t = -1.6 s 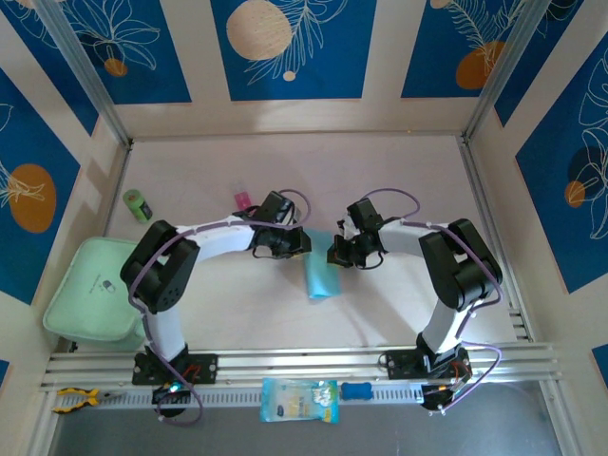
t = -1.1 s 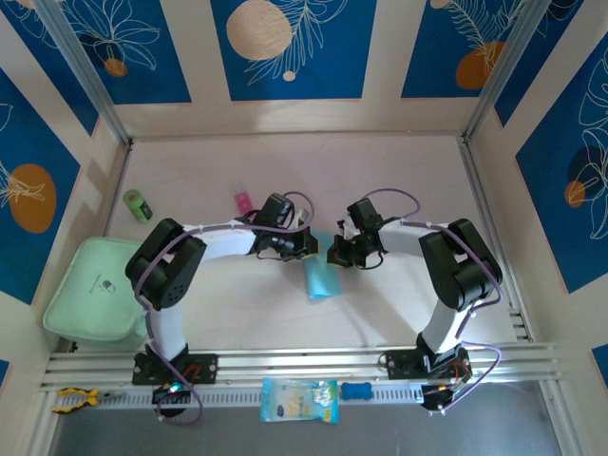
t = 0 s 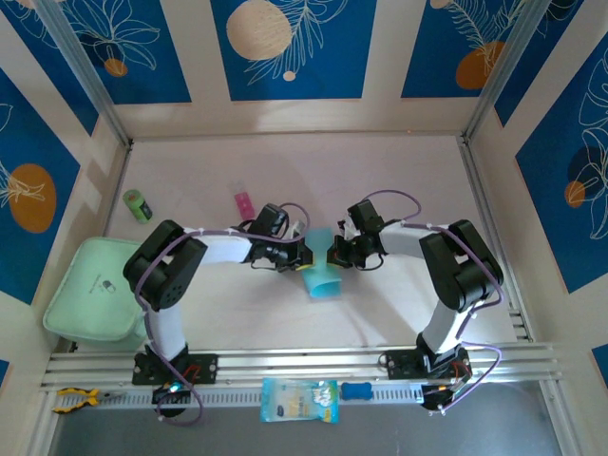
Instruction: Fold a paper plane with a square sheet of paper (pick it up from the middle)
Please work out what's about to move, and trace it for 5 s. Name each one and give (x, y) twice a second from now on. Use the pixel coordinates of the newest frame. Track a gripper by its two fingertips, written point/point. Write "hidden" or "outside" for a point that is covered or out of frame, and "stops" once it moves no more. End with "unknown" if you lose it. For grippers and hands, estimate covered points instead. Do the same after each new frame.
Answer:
robot's left gripper: (314, 264)/(314, 264) (308, 275)/(308, 274) (314, 274)/(314, 274) (308, 285)/(309, 285) (315, 285)/(316, 284) (308, 299)/(310, 298) (300, 299)/(302, 299) (305, 251)/(307, 250) (306, 254)/(308, 254) (302, 247)/(305, 246) (300, 245)/(302, 244)

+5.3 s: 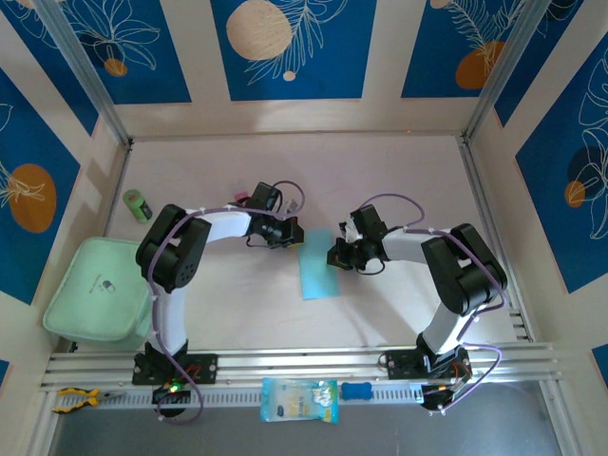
robot's left gripper: (304, 242)/(304, 242) (306, 239)/(306, 239) (304, 237)/(304, 237) (294, 229)/(294, 229) (303, 236)/(303, 236) (303, 248)/(303, 248) (304, 242)/(304, 242) (303, 243)/(303, 243) (294, 236)/(294, 235) (302, 246)/(303, 245) (308, 267)/(309, 267)

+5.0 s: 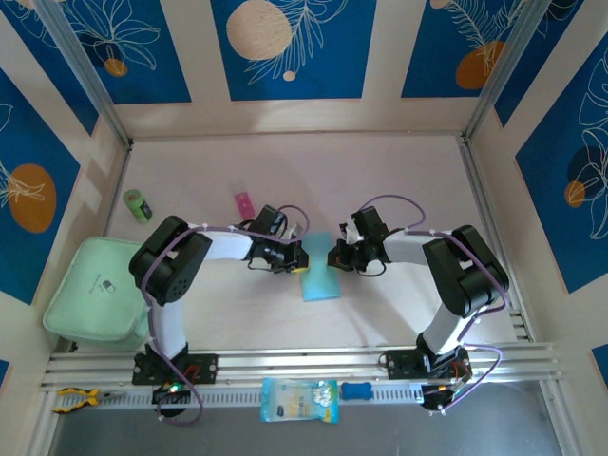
robot's left gripper: (308, 267)/(309, 267) (306, 261)/(306, 261) (305, 262)/(306, 261) (310, 242)/(312, 241) stops
robot's right gripper: (330, 265)/(330, 265) (330, 265)/(330, 265) (330, 265)/(330, 265) (333, 259)/(341, 262) (338, 277)/(346, 282) (337, 289)/(347, 295) stops

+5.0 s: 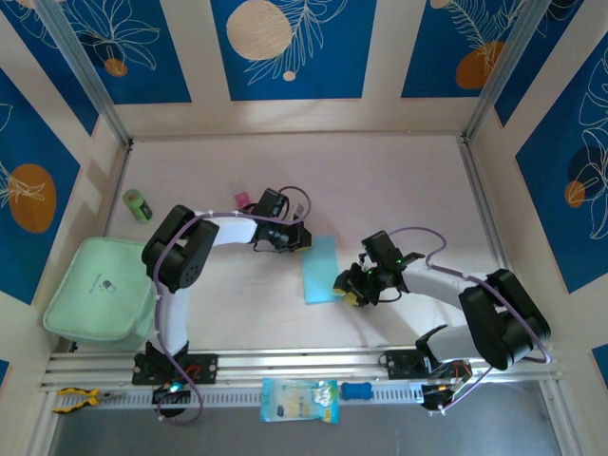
robot's left gripper: (310, 246)/(311, 246) (310, 246)/(311, 246) (310, 246)/(311, 246) (310, 246)/(311, 246) (310, 246)/(311, 246) (310, 246)/(311, 246) (310, 246)/(311, 246) (310, 246)/(311, 246) (310, 246)/(311, 246) (309, 246)/(313, 245) (300, 229)/(313, 226)
robot's right gripper: (336, 290)/(344, 297) (336, 292)/(344, 299) (332, 289)/(340, 296) (331, 286)/(339, 293) (331, 285)/(339, 292) (331, 286)/(338, 291) (330, 285)/(337, 291) (321, 273)/(333, 282) (321, 265)/(332, 273) (325, 268)/(329, 271) (325, 267)/(326, 267)

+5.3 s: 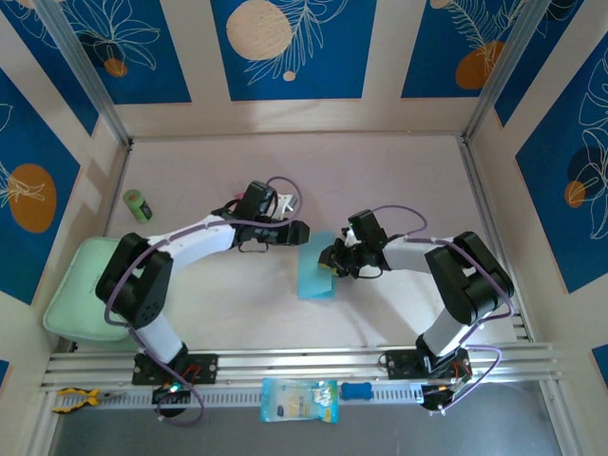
robot's left gripper: (296, 238)/(309, 238) (309, 263)/(322, 269) (323, 279)/(338, 299) (319, 277)/(332, 296) (322, 283)/(325, 289) (321, 279)/(321, 279) stops
robot's right gripper: (320, 263)/(325, 267) (323, 256)/(325, 258) (324, 258)/(325, 259) (324, 259)/(325, 260) (324, 259)/(326, 261) (331, 252)/(337, 257) (336, 278)/(338, 279) (326, 279)/(327, 279) (326, 279)/(327, 279) (329, 284)/(329, 284) (331, 288)/(331, 288)

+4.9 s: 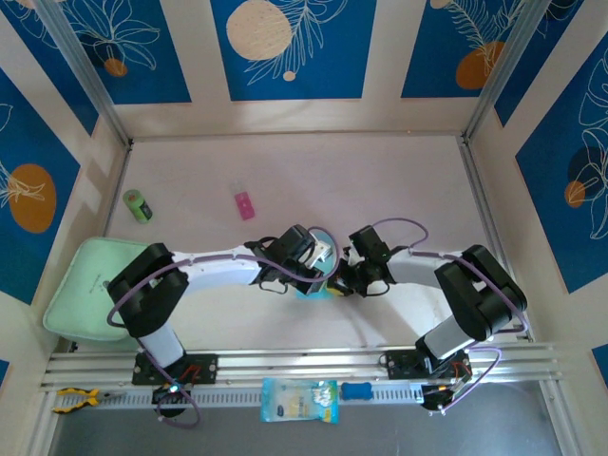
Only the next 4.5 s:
robot's left gripper: (320, 284)/(320, 284) (325, 283)/(325, 283) (323, 279)/(323, 279) (319, 273)/(319, 273) (313, 272)/(313, 272) (310, 272)/(310, 272) (307, 271)/(307, 271) stops

